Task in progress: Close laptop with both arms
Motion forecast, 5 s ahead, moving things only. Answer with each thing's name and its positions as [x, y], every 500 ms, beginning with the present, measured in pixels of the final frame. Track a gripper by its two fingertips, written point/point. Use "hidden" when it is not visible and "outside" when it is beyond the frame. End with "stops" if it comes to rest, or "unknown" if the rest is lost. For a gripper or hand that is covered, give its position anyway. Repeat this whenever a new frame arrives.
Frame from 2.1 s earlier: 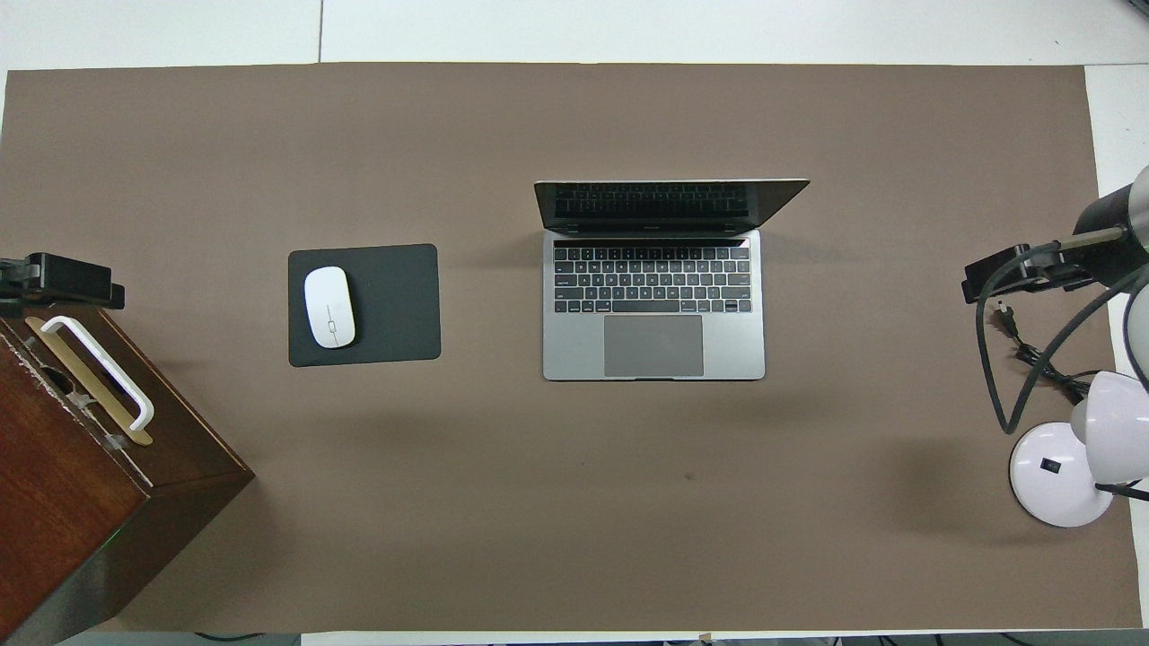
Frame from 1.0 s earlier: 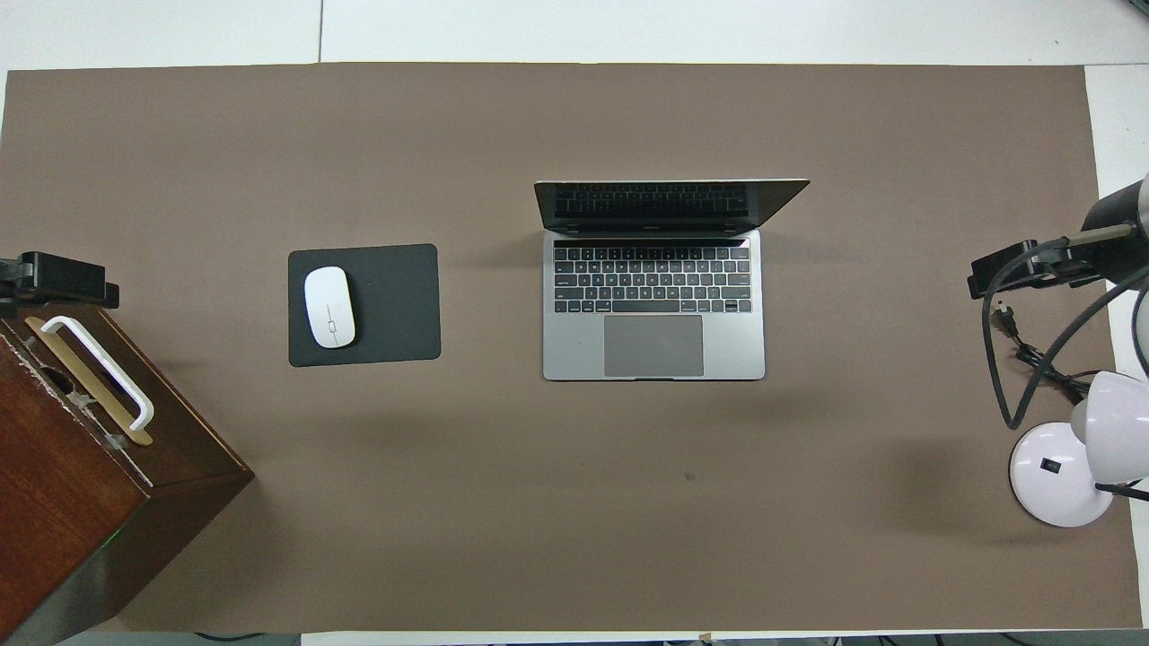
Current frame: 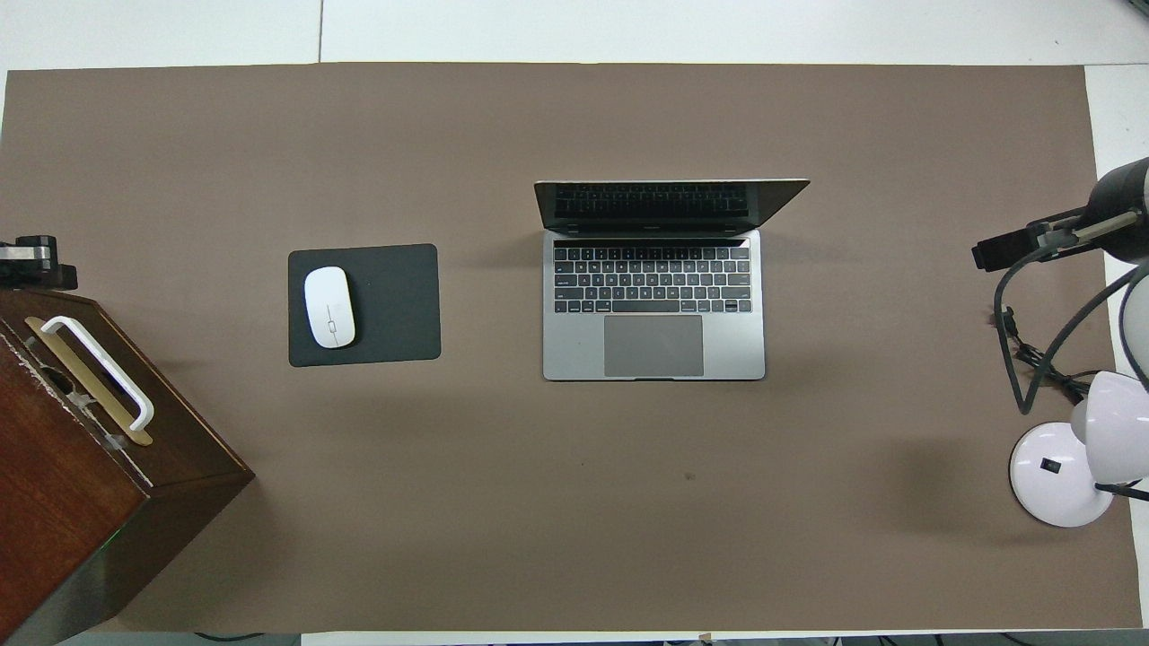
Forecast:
silver laptop: [659, 278] [659, 278] [659, 278] [659, 278] [659, 278] [659, 278] [659, 279] [659, 282] [659, 286] [657, 301] [657, 303]
robot's left gripper: [61, 274]/[60, 275] [77, 244]/[76, 245] [217, 243]/[217, 243] [369, 310]/[368, 310] [470, 355]/[470, 355] [532, 360]/[532, 359] [545, 351]/[544, 350] [557, 345]/[557, 345] stops
robot's right gripper: [1069, 233]/[981, 257] [1050, 207]/[980, 231] [912, 159]/[910, 160] [847, 118]/[846, 118] [758, 121]/[758, 121] [747, 137]/[747, 137] [735, 163]/[734, 164] [707, 187]/[707, 187] [709, 193]/[708, 193] [711, 215]/[710, 215] [715, 245]/[714, 245]

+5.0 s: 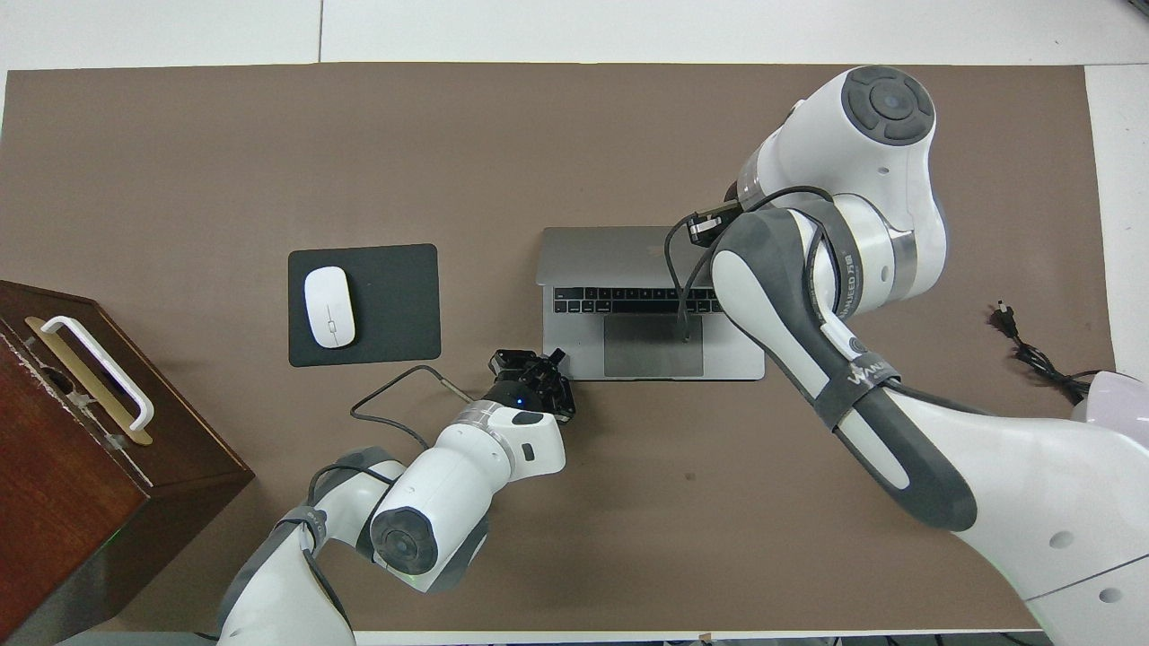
robot's left gripper: [559, 351]/[558, 351] [559, 351]/[558, 351] [559, 351]/[558, 351] [559, 351]/[558, 351] [559, 351]/[558, 351] [559, 351]/[558, 351] [559, 351]/[558, 351] [558, 352]/[557, 351] [541, 367]/[540, 367] [488, 394]/[487, 393] [379, 403]/[377, 402]
robot's right gripper: [715, 245]/[714, 246] [722, 269]/[721, 269] [726, 283]/[726, 283] [727, 292]/[726, 292] [727, 303]/[727, 303] [727, 303]/[726, 303] [740, 296]/[740, 296] [804, 292]/[803, 292] [905, 292]/[850, 296] [935, 289]/[855, 293] [951, 286]/[869, 289]

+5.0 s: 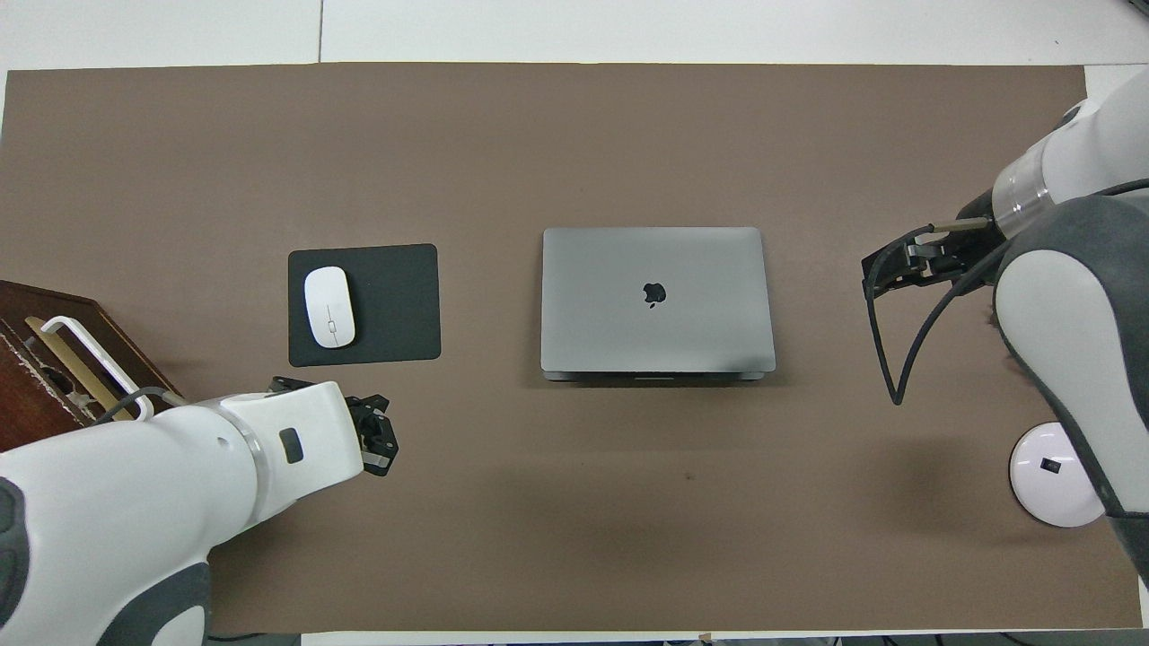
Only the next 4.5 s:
robot's left gripper: [379, 403]/[377, 402] [272, 389]/[202, 371] [126, 361]/[26, 354] [54, 345]/outside [72, 285]/outside [124, 283]/[31, 290] stops
robot's right gripper: [952, 286]/[869, 289] [965, 295]/[880, 300] [982, 298]/[894, 302] [999, 275]/[911, 276] [1016, 268]/[929, 266] [1034, 270]/[945, 266] [1048, 269]/[959, 263] [1056, 276]/[965, 271] stops

